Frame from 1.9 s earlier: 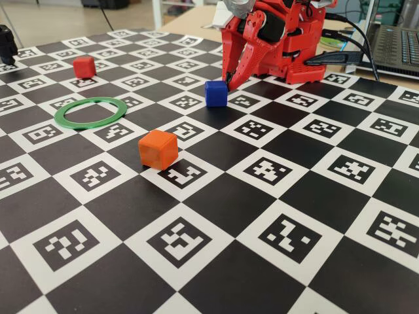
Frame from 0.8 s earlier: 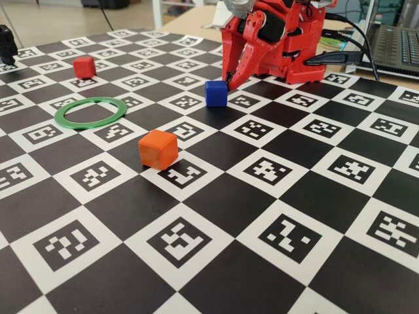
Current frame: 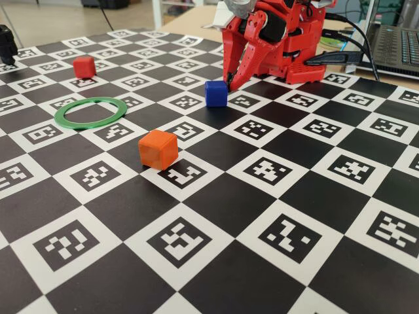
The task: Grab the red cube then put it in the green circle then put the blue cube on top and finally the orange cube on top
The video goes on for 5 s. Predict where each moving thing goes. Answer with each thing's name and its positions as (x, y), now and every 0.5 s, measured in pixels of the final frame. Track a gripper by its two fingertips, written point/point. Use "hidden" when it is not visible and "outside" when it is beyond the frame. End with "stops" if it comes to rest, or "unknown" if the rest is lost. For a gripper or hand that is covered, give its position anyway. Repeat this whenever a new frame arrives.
red gripper: (232, 91)/(227, 88) outside outside outside outside (57, 31)/(103, 29) (52, 44)/(100, 42) (51, 57)/(99, 55) (53, 65)/(102, 64) (56, 72)/(104, 73) (58, 73)/(105, 76)

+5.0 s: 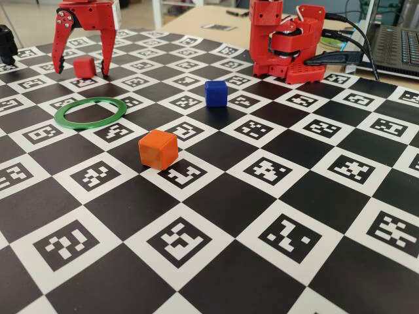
red cube: (84, 67) (85, 67) (90, 67) (86, 9) (92, 3) (90, 41) (88, 71) (92, 94) (90, 96) (91, 99) (90, 102)
red gripper: (58, 73)/(105, 76) (73, 76)/(105, 77) (79, 75)/(104, 76) (71, 17)/(100, 19) (73, 14)/(108, 10) (72, 53)/(105, 48) (72, 85)/(103, 78) (76, 109)/(106, 100) (75, 110)/(105, 102) (75, 113)/(105, 105) (72, 117)/(105, 107)

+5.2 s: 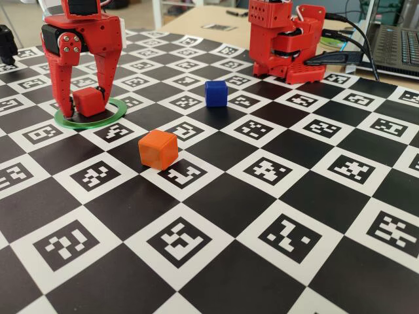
red gripper: (69, 118)/(104, 107) (56, 116)/(109, 103) (65, 39)/(124, 39) (121, 21)/(177, 23) (164, 64)/(213, 56) (181, 93)/(223, 79) (188, 106)/(224, 89) (197, 110)/(221, 91) (210, 114)/(218, 92) (219, 115)/(217, 93) (215, 115)/(217, 94)

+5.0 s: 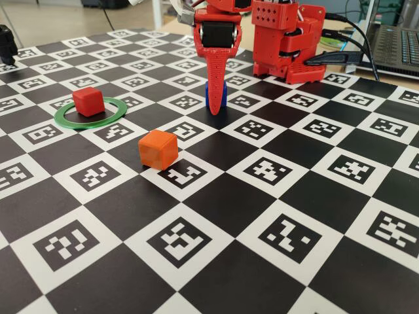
blue cube: (216, 94) (215, 84) (214, 75) (151, 52) (109, 43) (94, 59) (88, 69) (84, 73) (77, 71) (79, 77) (82, 78)
red gripper: (215, 115)/(217, 94) (212, 103)/(216, 86) (209, 90)/(215, 79) (137, 67)/(161, 54) (92, 57)/(122, 48) (78, 74)/(109, 65) (73, 83)/(103, 75) (68, 86)/(100, 79) (60, 85)/(93, 78) (63, 91)/(94, 83) (67, 92)/(98, 84)

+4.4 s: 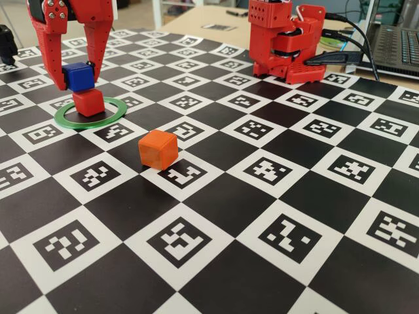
red gripper: (62, 90)/(94, 82) (66, 92)/(97, 84) (69, 93)/(100, 85) (63, 70)/(111, 66) (57, 47)/(122, 47) (57, 38)/(137, 39) (83, 100)/(163, 89) (104, 152)/(175, 130) (111, 169)/(178, 144) (122, 176)/(176, 145) (126, 179)/(176, 145)

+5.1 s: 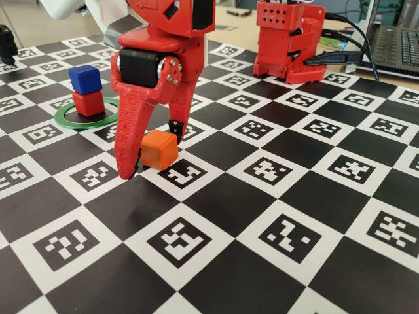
orange cube: (158, 150) (156, 126) (153, 101) (150, 77) (98, 16) (76, 31) (77, 41) (81, 48) (87, 54) (86, 54) (83, 55)
red gripper: (127, 179)/(175, 145) (130, 152)/(171, 123) (133, 124)/(167, 102) (136, 96)/(162, 80) (79, 30)/(113, 27) (57, 44)/(93, 41) (60, 55)/(94, 49) (65, 63)/(98, 56) (73, 69)/(103, 60) (71, 69)/(102, 61) (68, 69)/(99, 62)

